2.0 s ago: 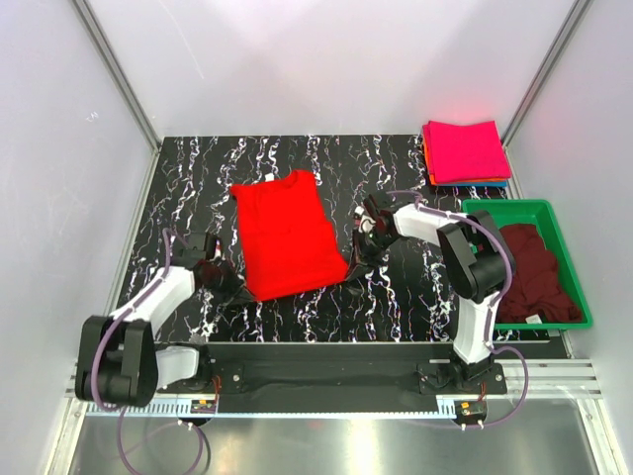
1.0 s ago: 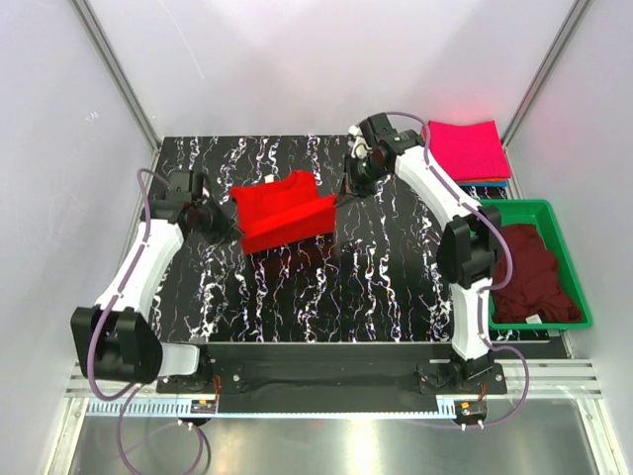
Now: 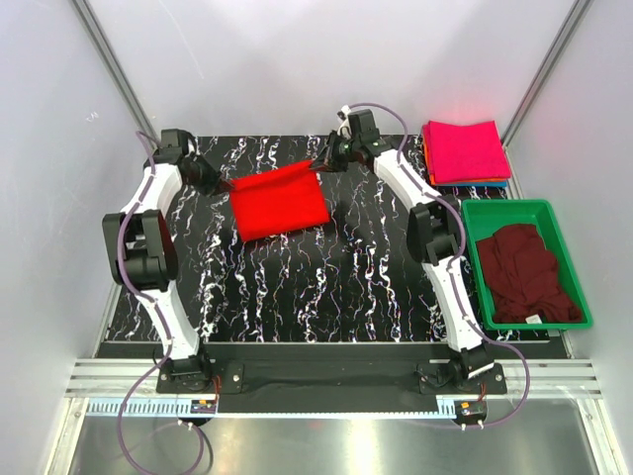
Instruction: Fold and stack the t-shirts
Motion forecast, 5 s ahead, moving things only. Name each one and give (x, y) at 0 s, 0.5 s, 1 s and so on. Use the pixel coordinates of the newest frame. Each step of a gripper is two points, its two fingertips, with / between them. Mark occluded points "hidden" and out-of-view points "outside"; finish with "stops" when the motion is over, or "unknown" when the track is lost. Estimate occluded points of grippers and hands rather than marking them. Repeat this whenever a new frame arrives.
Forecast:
bright red t-shirt: (279, 202) (278, 193) (278, 193) (279, 196) (289, 218) (292, 226) (293, 227) (293, 223) stops
robot's left gripper: (233, 187)/(233, 187) (228, 183)/(237, 171) (222, 196)/(236, 182) (237, 224)/(247, 215) (242, 240)/(245, 237) (232, 207)/(244, 198) (240, 202)/(251, 195) (256, 191)/(256, 191) (263, 176)/(264, 175) (247, 170)/(260, 164) (277, 191)/(282, 187)
robot's right gripper: (311, 168)/(311, 168) (314, 154)/(318, 157) (324, 180)/(334, 188) (317, 203)/(328, 209) (327, 239)/(327, 239) (333, 249)/(348, 254) (331, 201)/(342, 204) (335, 201)/(335, 201) (342, 207)/(343, 207) (336, 188)/(342, 191) (318, 229)/(318, 229)

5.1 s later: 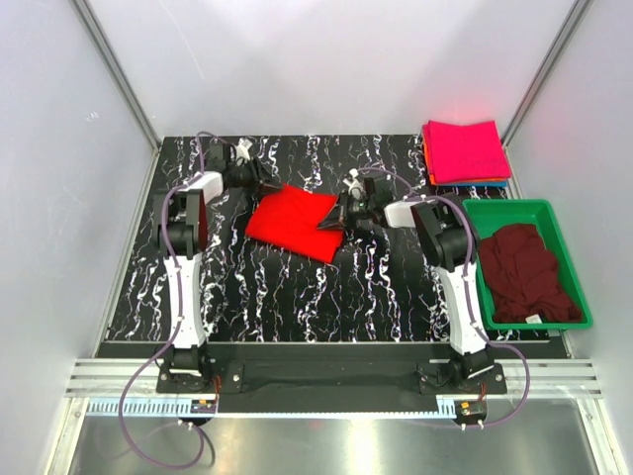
bright red t-shirt: (298, 222) (301, 222) (301, 222) (298, 223) (296, 224) (297, 225) (329, 220) (369, 195) (410, 173) (441, 152) (453, 148)
robot's left gripper: (279, 190)/(283, 187) (264, 182)/(274, 175) (267, 235)/(277, 227) (262, 236)/(274, 227) (260, 238)/(272, 229) (260, 239)/(271, 230) (247, 213)/(261, 203) (246, 231)/(260, 221) (258, 241)/(274, 234) (273, 243)/(288, 237) (279, 244)/(294, 238)
robot's right gripper: (319, 229)/(319, 229) (331, 206)/(345, 217) (337, 224)/(359, 238) (329, 220)/(345, 229) (324, 223)/(341, 235) (331, 233)/(335, 235) (365, 218)/(365, 218) (397, 183)/(397, 183) (434, 158)/(434, 158) (465, 131)/(465, 131) (483, 127)/(483, 127)

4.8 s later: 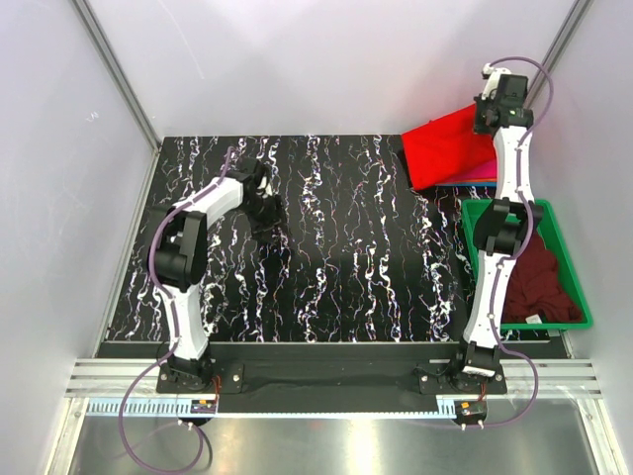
robot's left gripper: (276, 243)/(291, 237) (282, 240)/(298, 234) (286, 237)/(301, 231) (289, 221)/(304, 215) (288, 222)/(304, 216) (288, 227)/(303, 220) (288, 221)/(304, 214) (283, 219)/(299, 213) (281, 227)/(297, 221) (279, 218)/(295, 213) (267, 182)/(293, 174)
robot's right gripper: (476, 126)/(476, 126) (491, 132)/(491, 132) (491, 138)/(504, 143) (485, 117)/(510, 131) (450, 143)/(463, 156) (472, 117)/(473, 118) (467, 135)/(467, 136) (452, 143)/(453, 146) (432, 163)/(433, 166) (432, 169)/(435, 176) (437, 127)/(457, 149)

